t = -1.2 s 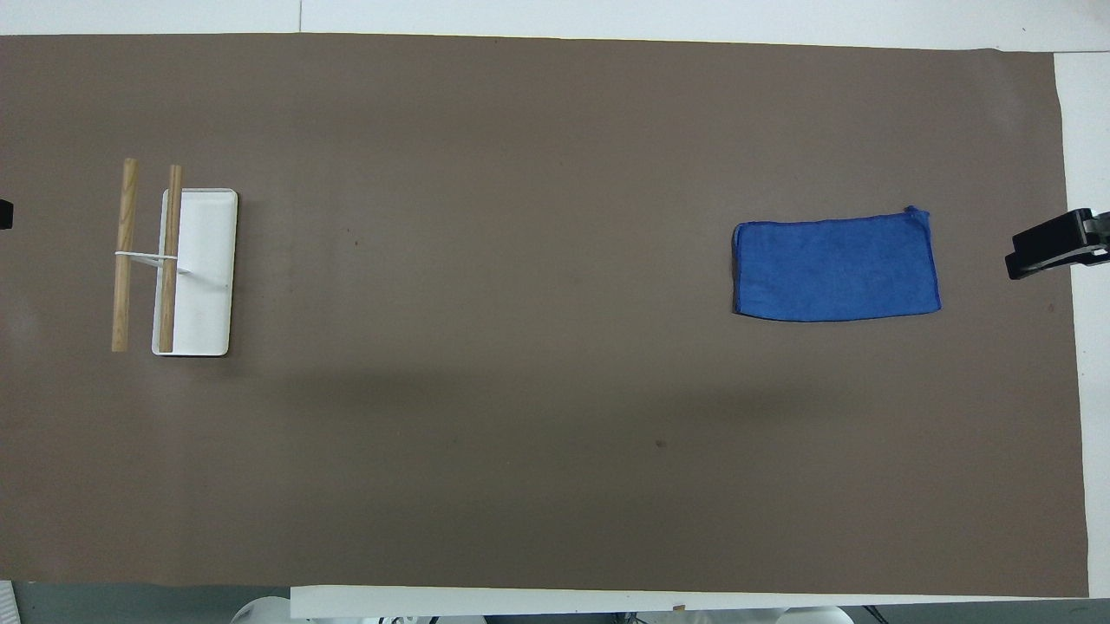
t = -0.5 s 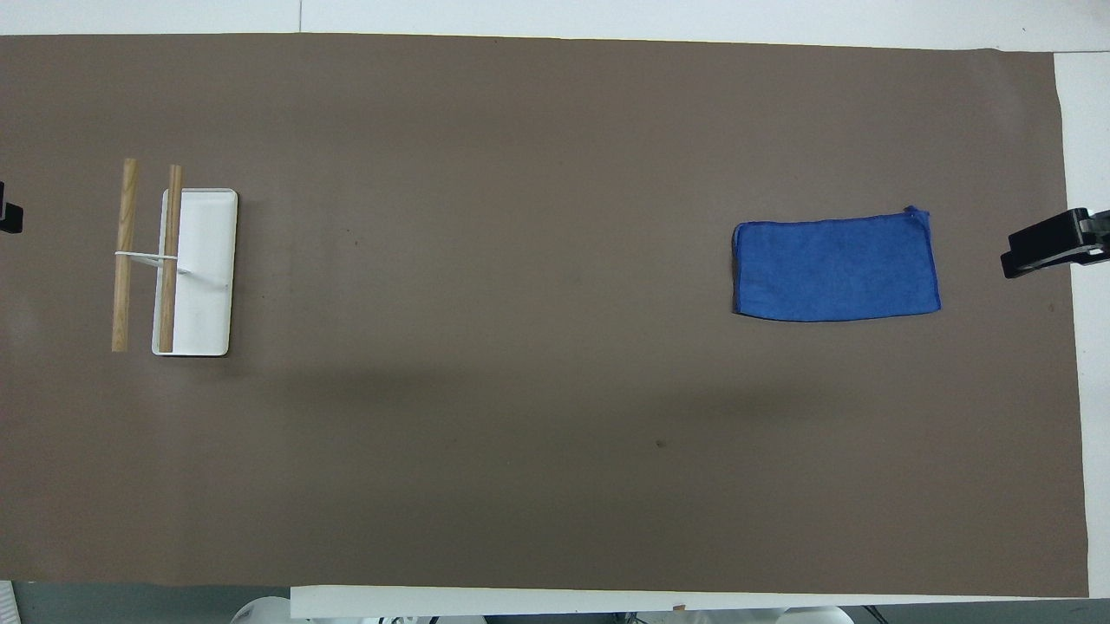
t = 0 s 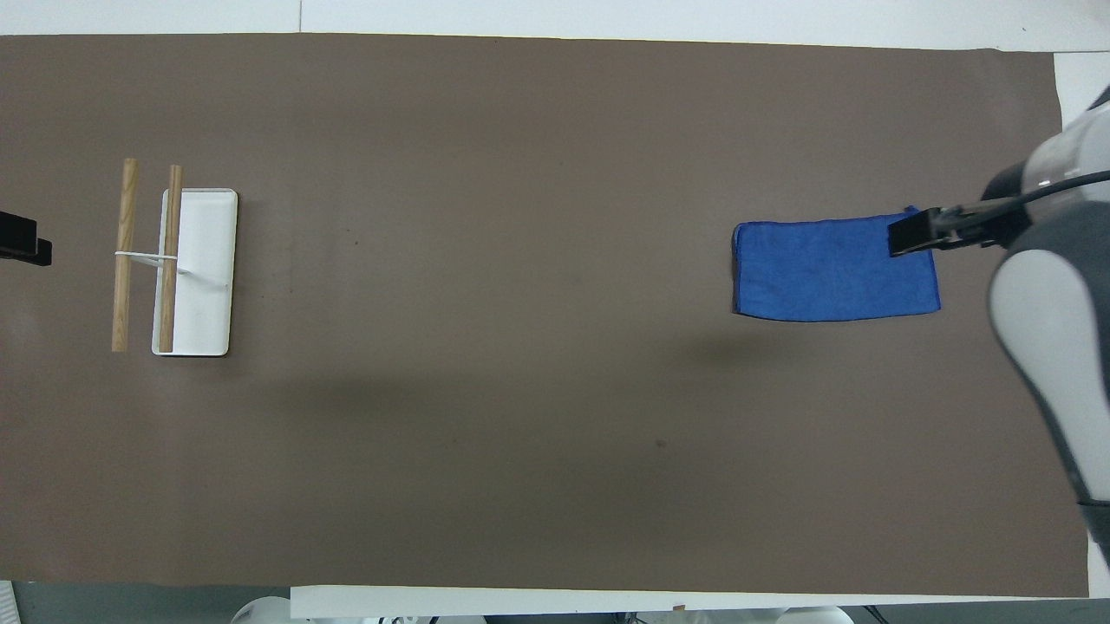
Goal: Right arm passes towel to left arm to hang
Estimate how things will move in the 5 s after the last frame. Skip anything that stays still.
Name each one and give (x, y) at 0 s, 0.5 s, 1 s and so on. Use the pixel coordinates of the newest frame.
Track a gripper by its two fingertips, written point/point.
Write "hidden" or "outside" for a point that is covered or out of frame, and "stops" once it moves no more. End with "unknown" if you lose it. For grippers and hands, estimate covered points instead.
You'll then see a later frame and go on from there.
blue towel: (836, 267) (836, 267) (836, 267) (836, 268) (834, 270) (805, 264) (689, 259) (534, 280) (455, 297) (437, 302) (437, 302)
robot's left gripper: (27, 253)/outside outside (27, 254)/outside (32, 249)/outside (49, 241)/outside (75, 235)/outside (110, 216)/(21, 246) (276, 193)/(221, 259) (385, 242)/(348, 311) (387, 247)/(361, 299) (395, 275)/(384, 294)
robot's right gripper: (964, 239)/(882, 249) (880, 263)/(816, 266) (871, 272)/(816, 277) (862, 279)/(816, 283) (848, 282)/(828, 284) (831, 280)/(826, 281) (727, 240)/(721, 240) (554, 267)/(549, 262) (467, 276)/(464, 270) stops

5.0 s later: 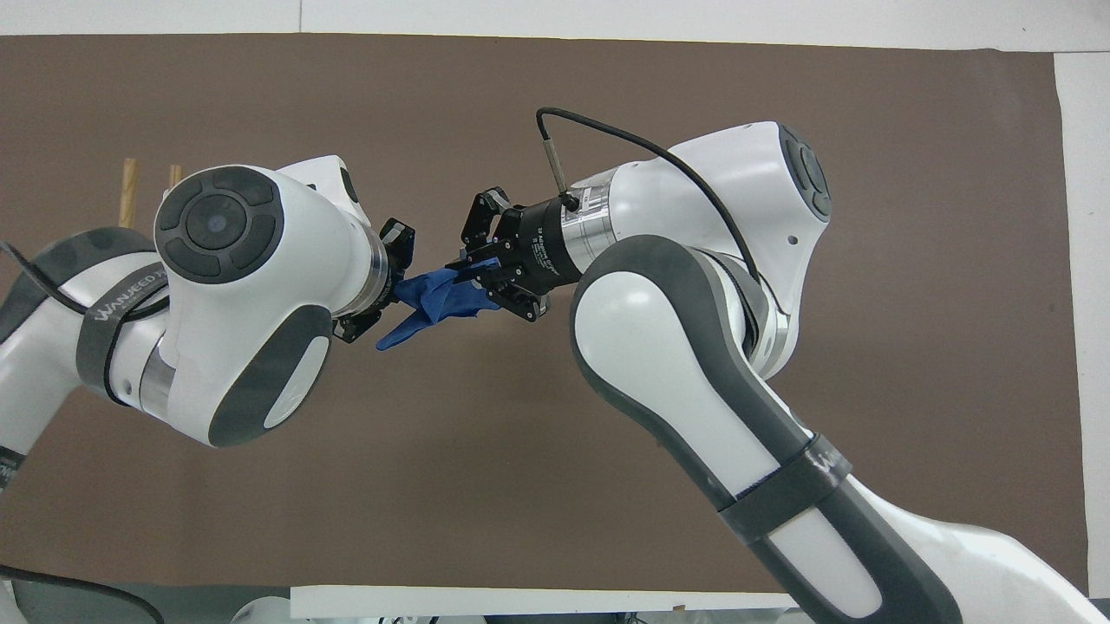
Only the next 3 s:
blue towel: (437, 302) (432, 300) (362, 285) (206, 239) (130, 234) (132, 235) (155, 237)
robot's left gripper: (395, 275)/(384, 294) (384, 277)/(383, 278) (311, 240)/(310, 241) (79, 201)/(78, 202) outside outside (0, 216)/outside
robot's right gripper: (465, 279)/(463, 273) (463, 283)/(458, 273) (541, 277)/(497, 244) (783, 207)/(715, 193) (1019, 235)/(915, 240) outside/(1003, 265) outside/(1017, 264)

